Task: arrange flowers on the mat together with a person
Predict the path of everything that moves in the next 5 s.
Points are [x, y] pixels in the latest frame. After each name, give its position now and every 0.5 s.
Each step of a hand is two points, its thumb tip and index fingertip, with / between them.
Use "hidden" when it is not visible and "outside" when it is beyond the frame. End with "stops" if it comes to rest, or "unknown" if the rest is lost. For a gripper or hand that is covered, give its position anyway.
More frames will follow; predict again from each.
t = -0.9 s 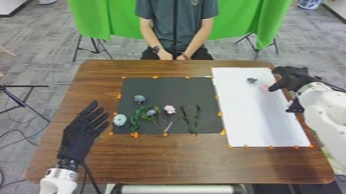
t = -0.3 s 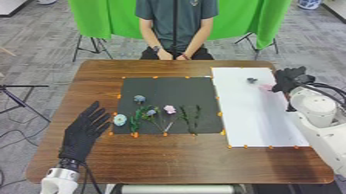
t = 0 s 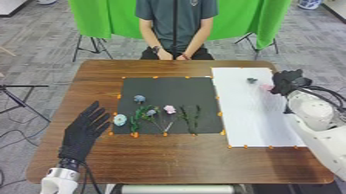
pink flower: [267, 88] [260, 85] [207, 84] [192, 95] [188, 98] stops
small dark blue flower: [252, 80] [252, 80] [252, 80] [252, 80] [252, 80] [252, 80] hidden [252, 80] [252, 80] [252, 79] [216, 107]
right robot hand: [271, 92]/[273, 84] [263, 88]/[263, 84] [211, 87]/[210, 81] [196, 99]/[193, 91] [192, 102]/[189, 94] [195, 96]/[192, 81] [226, 81]/[222, 68] [250, 94]/[255, 76] [246, 95]/[251, 82] [244, 96]/[249, 84] [243, 96]/[248, 85]
person's hand with watch (left): [172, 56]/[171, 60] [172, 56]/[171, 60] [172, 56]/[171, 60] [172, 56]/[171, 60] [172, 56]/[171, 60] [172, 55]/[171, 60] [172, 55]/[171, 60] [178, 55]/[178, 59] [206, 50]/[211, 54] [241, 69]/[247, 71] [214, 102]/[219, 105]

